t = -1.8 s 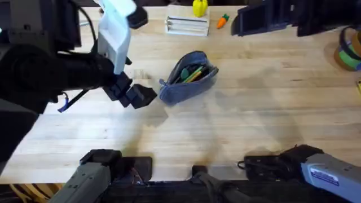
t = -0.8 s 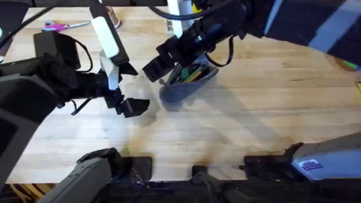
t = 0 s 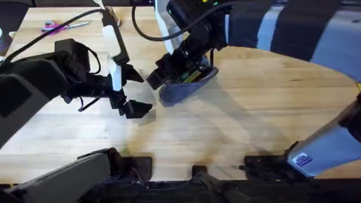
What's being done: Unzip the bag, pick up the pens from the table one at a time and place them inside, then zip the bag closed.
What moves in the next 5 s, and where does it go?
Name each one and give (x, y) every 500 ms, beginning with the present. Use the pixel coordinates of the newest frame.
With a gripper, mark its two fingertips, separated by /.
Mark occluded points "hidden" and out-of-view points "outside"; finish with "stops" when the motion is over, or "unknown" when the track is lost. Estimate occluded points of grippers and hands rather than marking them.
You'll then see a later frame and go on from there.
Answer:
grey zippered pencil bag: (188, 79) (185, 83) (184, 85) (184, 85) (184, 85) (183, 85) (183, 85) (183, 85) (183, 85) (183, 85) (182, 80)
robot's left gripper: (145, 81)/(153, 103) (143, 81)/(152, 103) (143, 81)/(152, 103) (143, 81)/(152, 103) (143, 81)/(151, 104) (130, 78)/(140, 100) (128, 82)/(138, 104) stops
robot's right gripper: (154, 86)/(169, 76) (164, 85)/(167, 82) (164, 85)/(165, 85) (180, 69)/(180, 69) (166, 49)/(177, 43) (155, 85)/(168, 62) (146, 107)/(157, 83) (149, 105)/(161, 85) (155, 100)/(160, 93) (158, 96)/(158, 96) (154, 73)/(154, 73)

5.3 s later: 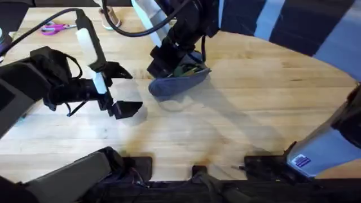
robot's left gripper: (133, 78)/(143, 100) (148, 73)/(155, 98) (157, 76)/(163, 99) (160, 85)/(160, 85) (161, 83)/(161, 83) (161, 81)/(161, 81) (162, 83)/(162, 83) (162, 83)/(162, 83) (160, 86)/(160, 86) (158, 75)/(164, 97) (158, 73)/(164, 97)
robot's right gripper: (155, 72)/(155, 72) (155, 72)/(155, 72) (155, 72)/(155, 72) (155, 73)/(155, 73) (166, 63)/(166, 63) (194, 44)/(195, 44) (212, 50)/(213, 50) (211, 55)/(211, 55) (231, 12)/(253, 16) outside outside

